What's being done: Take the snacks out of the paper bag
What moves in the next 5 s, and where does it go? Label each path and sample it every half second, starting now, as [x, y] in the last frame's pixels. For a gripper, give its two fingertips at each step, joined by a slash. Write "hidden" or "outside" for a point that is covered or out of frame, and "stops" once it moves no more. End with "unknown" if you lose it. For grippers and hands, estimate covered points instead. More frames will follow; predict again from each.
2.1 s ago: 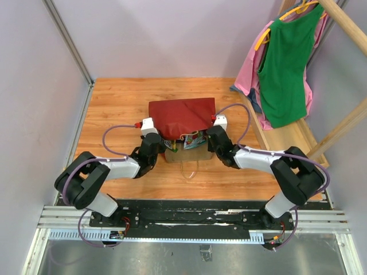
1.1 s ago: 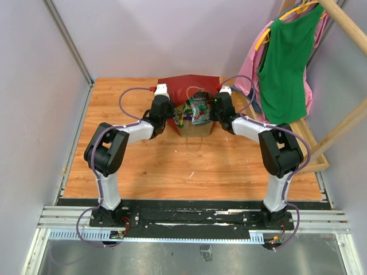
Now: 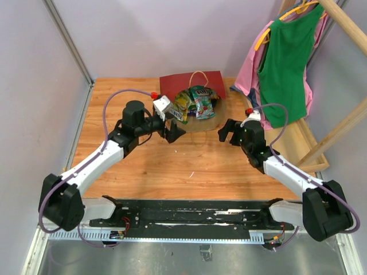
teal Fox's candy packet: [203, 103] [203, 103] [203, 103] [203, 103] [203, 103] [203, 103] [203, 103] [203, 103] [203, 103] [202, 104] [206, 112]
robot's left gripper: [174, 117]/[186, 131] [175, 120]/[185, 137] [167, 113]/[181, 126] [171, 119]/[182, 134] [179, 133]/[184, 152] [176, 120]/[186, 135] [172, 115]/[184, 128] [166, 113]/[180, 126] [161, 113]/[176, 124] [157, 112]/[174, 122] [150, 111]/[169, 117]
robot's right gripper: [219, 131]/[237, 133] [208, 138]/[226, 135] [200, 140]/[218, 135] [198, 139]/[216, 134] [198, 140]/[215, 134] [196, 141]/[214, 134] [193, 139]/[210, 133] [191, 125]/[209, 120] [190, 116]/[204, 111] [200, 115]/[201, 114] [202, 121]/[202, 121]

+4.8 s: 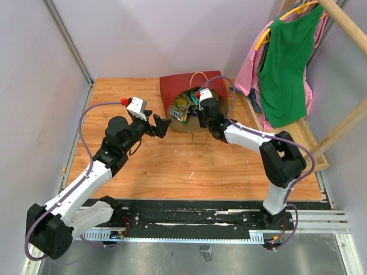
teal Fox's candy packet: [202, 107] [213, 123] [221, 134] [230, 144] [239, 154] stops
robot's left gripper: [152, 111]/[170, 119] [149, 111]/[168, 116] [154, 113]/[171, 118] [154, 111]/[172, 115] [155, 108]/[173, 112] [156, 111]/[174, 114] [175, 125]/[191, 131] [183, 126]/[198, 130] [182, 117]/[197, 121] [183, 111]/[196, 115] [184, 110]/[188, 111]
robot's right gripper: [201, 117]/[202, 117] [213, 133]/[213, 133] [242, 149]/[242, 149] [224, 132]/[246, 134] [222, 113]/[242, 121] [216, 116]/[234, 121] [220, 132]/[237, 132] [233, 151]/[246, 153] [233, 143]/[246, 146] [234, 142]/[248, 145] [229, 135]/[247, 137]

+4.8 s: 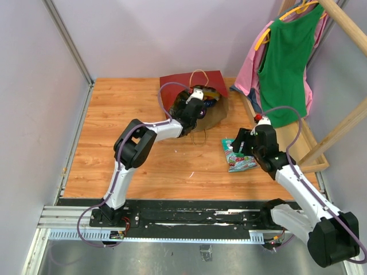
yellow-green Fox's candy packet: [182, 105] [182, 105] [183, 107] [184, 108] [185, 108] [186, 106] [178, 104] [156, 102] [141, 102] [136, 103] [133, 104]
robot's left gripper: [180, 108]/[190, 110] [186, 110]/[187, 110] [188, 109]/[189, 110] [194, 109]/[194, 109] [191, 109]/[192, 109] [187, 110]/[187, 111] [178, 110]/[179, 110] [159, 105]/[159, 105] [141, 105]/[141, 105] [138, 107]/[138, 107] [135, 107]/[135, 107]
robot's right gripper: [233, 143]/[247, 145] [232, 112]/[249, 115] [229, 108]/[244, 112] [228, 108]/[242, 111] [226, 108]/[240, 111] [225, 108]/[239, 110] [222, 108]/[236, 111] [220, 109]/[234, 111] [220, 109]/[233, 111] stops

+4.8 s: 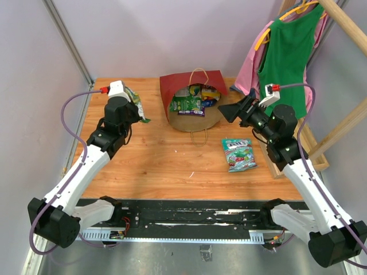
yellow-green Fox's candy packet: [134, 104] [131, 105] [128, 107] [124, 118] [126, 123] [131, 125] [131, 124] [129, 118] [125, 109] [124, 105] [124, 105]
robot's left gripper: [135, 107]/[136, 106] [134, 107]/[134, 107] [129, 107]/[130, 107] [124, 119]/[124, 119] [126, 122]/[127, 122] [121, 115]/[139, 112] [132, 121]/[133, 120] [128, 114]/[128, 113] [125, 100]/[125, 100] [117, 99]/[132, 94] [129, 112]/[139, 108]
robot's right gripper: [219, 107]/[232, 109] [218, 106]/[231, 109] [217, 109]/[231, 112] [219, 127]/[235, 129] [217, 130]/[233, 133] [216, 130]/[232, 132] [216, 133]/[232, 134] [216, 135]/[231, 136] stops

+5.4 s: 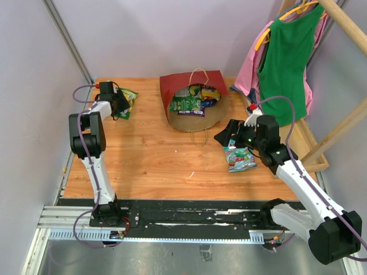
yellow-green Fox's candy packet: [124, 103] [124, 103] [124, 103] [121, 104] [114, 104] [111, 102] [111, 101] stops
robot's left gripper: [119, 112]/[129, 106] [117, 111]/[127, 104] [124, 91]/[136, 87] [123, 99]/[135, 96] [111, 101]/[124, 98] [109, 97]/[122, 93] [111, 88]/[127, 83] [123, 77]/[140, 74] [136, 87]/[152, 87] [139, 93]/[154, 96] [141, 98]/[155, 103]
robot's right gripper: [215, 137]/[230, 137] [215, 138]/[230, 138] [215, 138]/[230, 139] [215, 139]/[230, 139] [214, 139]/[229, 140] [214, 140]/[229, 140] [212, 139]/[227, 139] [212, 141]/[226, 141] [211, 142]/[225, 142] [209, 143]/[223, 144] [198, 139]/[213, 139]

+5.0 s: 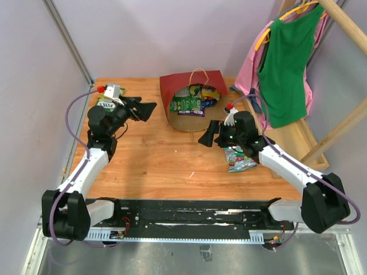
robot's left gripper: [141, 98]/[156, 102] [137, 103]/[152, 107] [136, 105]/[151, 108] [131, 107]/[147, 109] [131, 108]/[147, 109] [132, 109]/[148, 109] [132, 109]/[148, 109] [161, 117]/[175, 125] [195, 115]/[210, 119] [196, 103]/[211, 105] [195, 103]/[207, 105]
robot's right gripper: [199, 140]/[214, 140] [189, 119]/[204, 121] [189, 106]/[205, 110] [185, 99]/[200, 102] [184, 101]/[197, 102] [188, 103]/[190, 103] [189, 110]/[193, 110] [190, 116]/[207, 117] [235, 118]/[253, 126] [249, 121]/[268, 130] [246, 125]/[266, 132]

